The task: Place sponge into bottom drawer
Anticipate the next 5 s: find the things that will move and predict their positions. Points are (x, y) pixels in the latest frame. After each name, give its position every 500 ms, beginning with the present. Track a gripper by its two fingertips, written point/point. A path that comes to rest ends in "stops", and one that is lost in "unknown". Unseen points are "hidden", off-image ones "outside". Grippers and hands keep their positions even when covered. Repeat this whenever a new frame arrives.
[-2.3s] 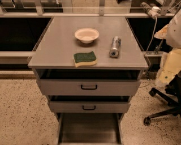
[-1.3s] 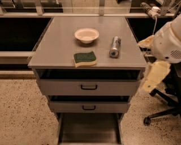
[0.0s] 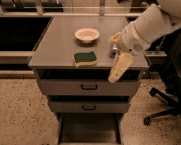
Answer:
robot gripper: (111, 81)/(108, 40) (101, 68)/(97, 33) (92, 65)/(87, 33) (90, 68)/(88, 37) (89, 71)/(88, 41) (87, 73)/(88, 44) (85, 72)/(86, 46) (83, 70)/(84, 51) (82, 67)/(83, 53) (82, 66)/(83, 53) (86, 69)/(87, 54)

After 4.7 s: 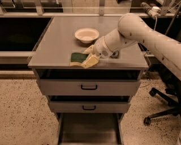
green and yellow sponge: (81, 60) (85, 62) (87, 67) (93, 76) (96, 83) (98, 94) (100, 100) (101, 107) (103, 113) (103, 118) (102, 121)
robot gripper: (83, 67)/(83, 53) (87, 70)/(88, 55) (88, 78)/(92, 60) (93, 86)/(99, 70) (96, 93)/(102, 78) (97, 104)/(105, 90) (99, 109)/(107, 97) (100, 115)/(108, 104) (101, 121)/(108, 112) (102, 126)/(109, 117) (101, 127)/(108, 120)

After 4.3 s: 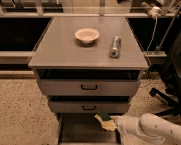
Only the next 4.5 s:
green and yellow sponge: (103, 118) (102, 120) (102, 122) (101, 124) (100, 125) (101, 127) (101, 128) (99, 128) (98, 129) (97, 130)
robot gripper: (102, 125)/(109, 117) (101, 127)/(108, 119) (101, 128)/(107, 121) (100, 130)/(106, 123) (99, 131)/(105, 125) (100, 132)/(106, 127) (100, 133)/(105, 128) (98, 133)/(103, 128) (97, 133)/(102, 129) (96, 134)/(102, 129)

